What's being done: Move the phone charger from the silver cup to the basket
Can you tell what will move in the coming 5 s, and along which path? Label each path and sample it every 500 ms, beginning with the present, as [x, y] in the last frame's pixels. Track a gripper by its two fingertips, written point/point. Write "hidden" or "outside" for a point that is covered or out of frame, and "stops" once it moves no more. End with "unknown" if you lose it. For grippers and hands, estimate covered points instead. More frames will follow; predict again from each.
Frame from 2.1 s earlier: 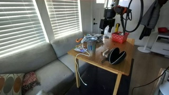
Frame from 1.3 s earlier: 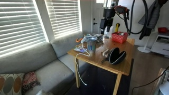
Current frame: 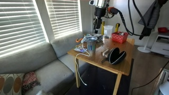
gripper: [95, 29]/[96, 33] [94, 32]/[96, 36] [92, 35]/[94, 37] [90, 37]/[91, 39] [89, 39]/[90, 41] [88, 40]/[89, 41] [87, 40]/[88, 42] [88, 41]/[88, 42] [88, 41]/[88, 41] [88, 36]/[88, 36] [88, 32]/[88, 32]

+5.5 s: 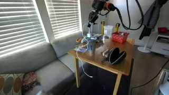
white phone charger with cable: [85, 45] [86, 42] [88, 38] [91, 35] [94, 34] [98, 34] [103, 36] [104, 36] [105, 37] [107, 37] [109, 38]
silver cup: [91, 45] [91, 45] [91, 45] [91, 45] [91, 45] [92, 44] [94, 44] stops
gripper: [89, 27]/[89, 27] [90, 22]/[90, 22] [95, 17]/[95, 17] [101, 14]/[101, 14] [107, 15]/[107, 15] [112, 16]/[112, 16] [118, 17]/[118, 17] [119, 19]/[118, 19] [119, 19]/[118, 19] [122, 19]/[121, 19] [123, 22]/[122, 22]

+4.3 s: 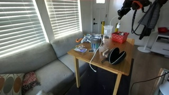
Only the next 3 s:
white phone charger with cable: [105, 37] [109, 38] [110, 39] [110, 41] stops
gripper: [119, 19]/[119, 19] [123, 20]/[122, 20] [122, 25]/[122, 25] [121, 27]/[120, 27] [122, 23]/[117, 25] [124, 21]/[118, 24] [126, 20]/[122, 24]

